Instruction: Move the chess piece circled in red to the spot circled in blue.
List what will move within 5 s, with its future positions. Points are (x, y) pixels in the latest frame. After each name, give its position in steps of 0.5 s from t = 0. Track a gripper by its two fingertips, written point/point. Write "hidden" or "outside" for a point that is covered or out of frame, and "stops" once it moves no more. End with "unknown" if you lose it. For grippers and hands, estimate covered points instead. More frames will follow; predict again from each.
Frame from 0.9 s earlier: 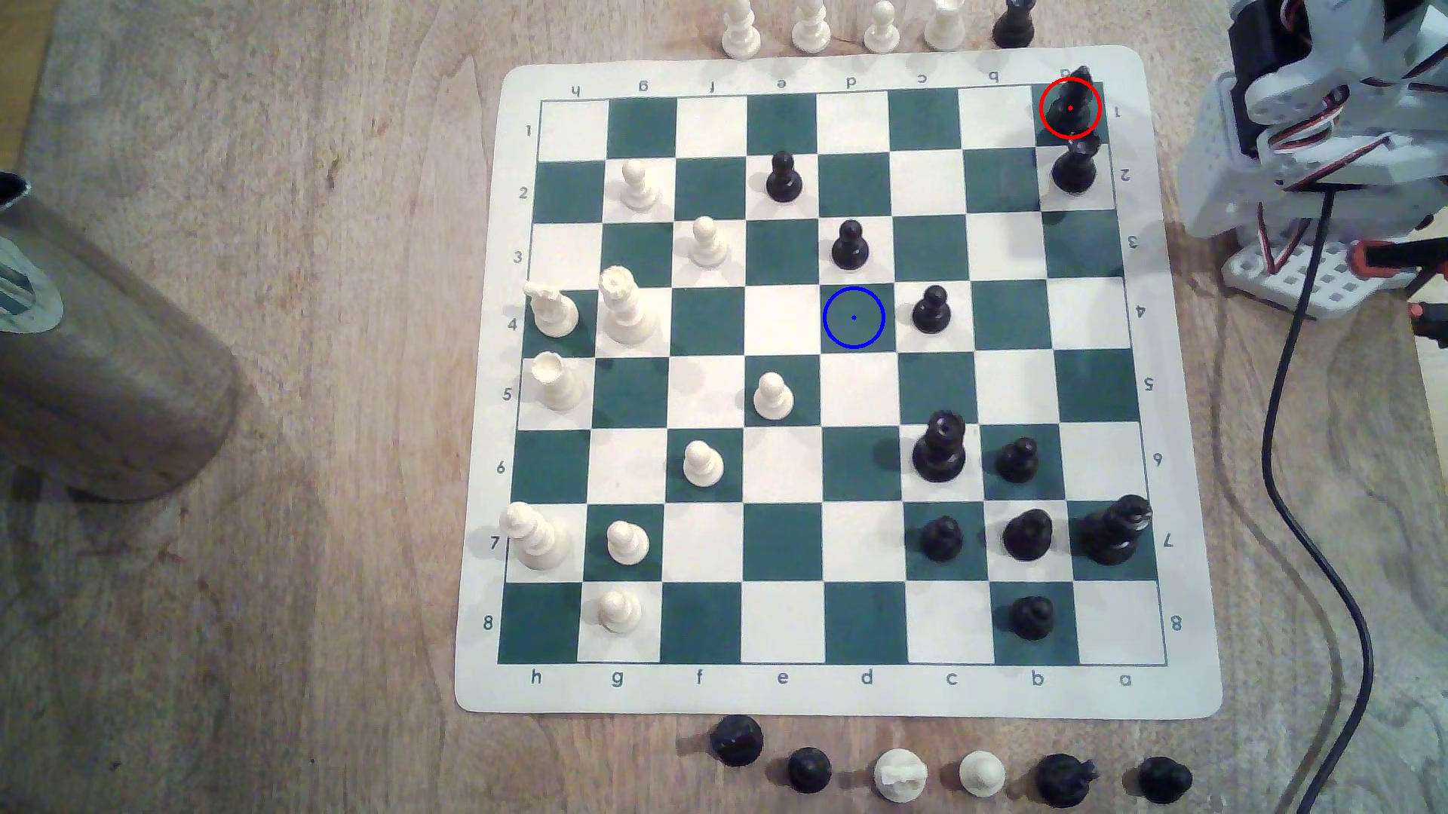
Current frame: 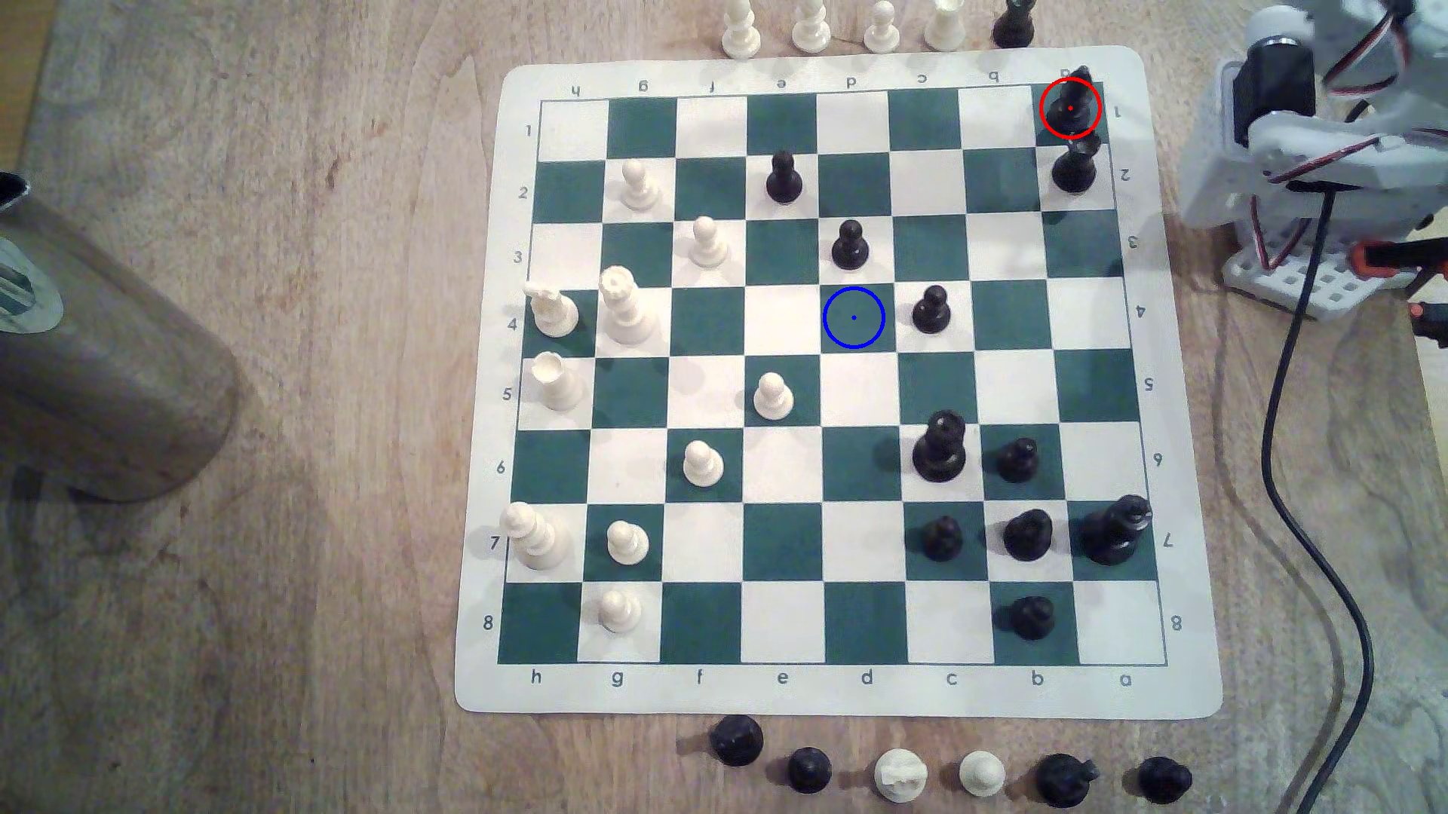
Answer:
black chess piece: (1072, 102) (1072, 102) (1072, 102) (1072, 102) (1072, 102) (1072, 102) (1072, 102) (1073, 92) (1075, 79) (1011, 79) (946, 151)
white robot gripper: outside outside outside (1052, 66)/(1083, 67) (1047, 89)/(1082, 88) (1051, 103)/(1083, 103) (1054, 106)/(1080, 104) (1058, 95)/(1082, 94) (1063, 81)/(1086, 81) (1004, 84)/(1023, 79) (950, 163)/(952, 145)

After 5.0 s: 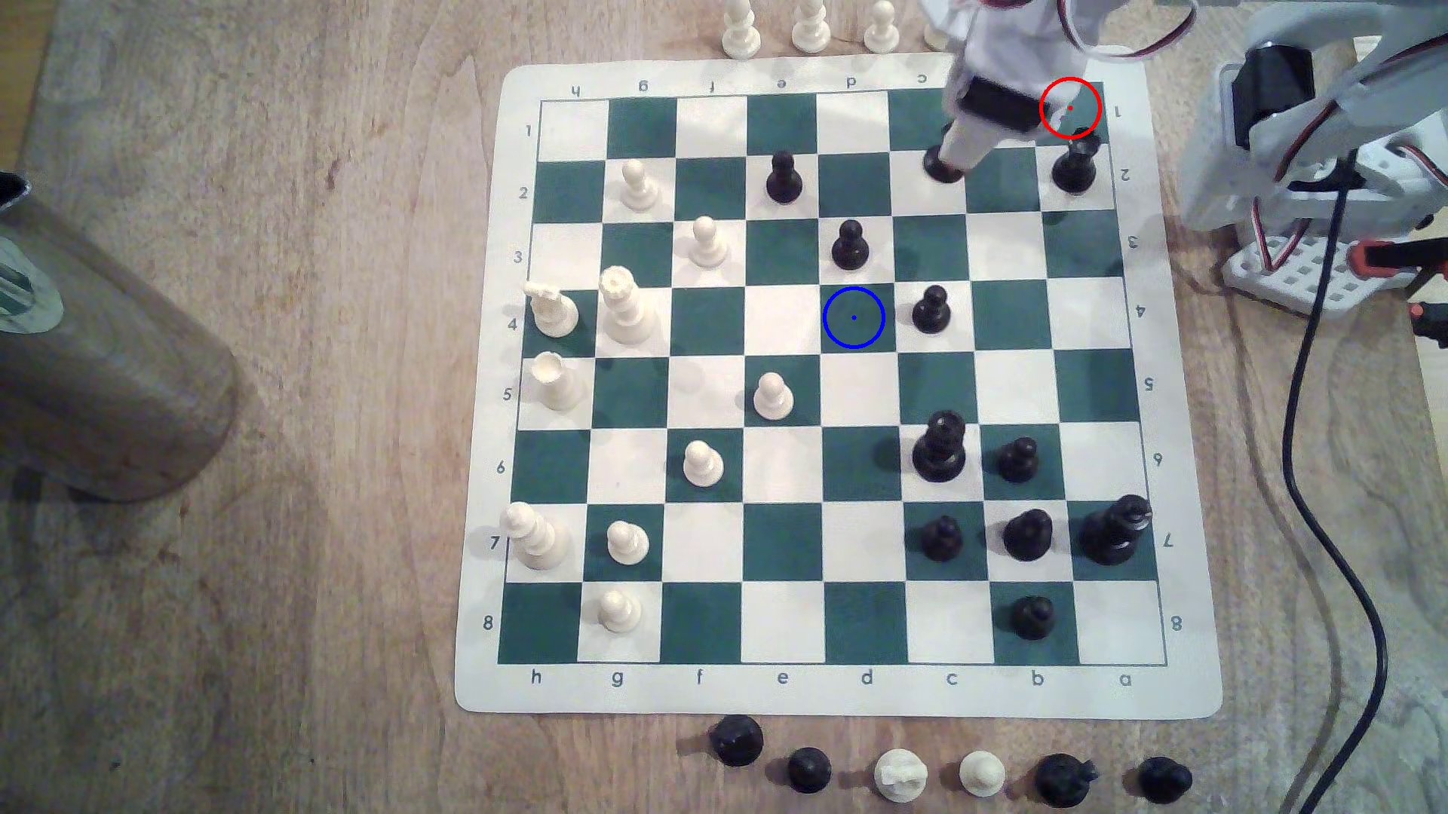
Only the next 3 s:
black chess piece: (946, 151) (899, 215) (867, 269) (855, 310) stops
white robot gripper: (950, 163)/(952, 145) (904, 229)/(904, 208) (870, 283)/(871, 261) (858, 319)/(860, 296) stops

